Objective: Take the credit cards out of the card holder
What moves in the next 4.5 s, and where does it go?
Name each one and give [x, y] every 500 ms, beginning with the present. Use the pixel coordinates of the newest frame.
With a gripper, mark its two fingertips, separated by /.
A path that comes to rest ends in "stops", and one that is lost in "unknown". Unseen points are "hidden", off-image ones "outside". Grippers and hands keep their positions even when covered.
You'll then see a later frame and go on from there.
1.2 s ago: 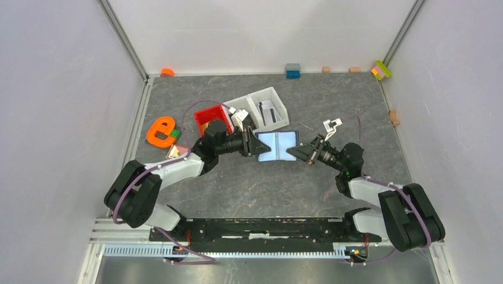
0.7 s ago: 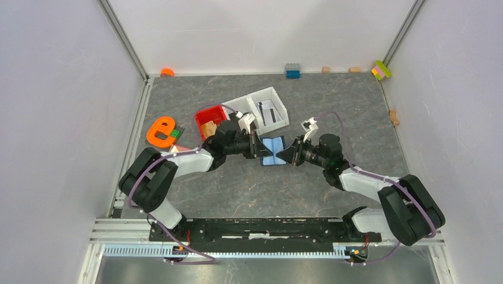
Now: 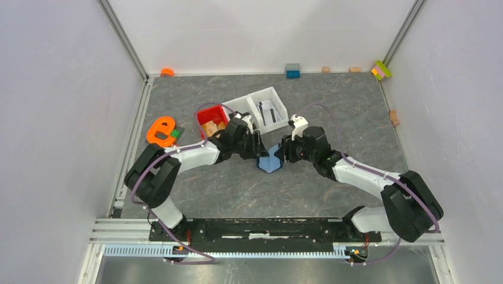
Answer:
robot's left gripper: [261, 155]/[268, 155] [260, 155]/[263, 155] [269, 162]/[271, 162] [256, 151]/[262, 151] [246, 147]/[254, 147] [219, 138]/[238, 141] [193, 139]/[215, 140] [174, 145]/[195, 141] [177, 141]/[195, 139] [176, 135]/[195, 133]
robot's right gripper: [275, 153]/[283, 150] [266, 159]/[271, 157] [268, 158]/[271, 156] [268, 161]/[275, 158] [265, 161]/[275, 156] [288, 145]/[302, 139] [324, 144]/[348, 142] [338, 134]/[362, 136] stops

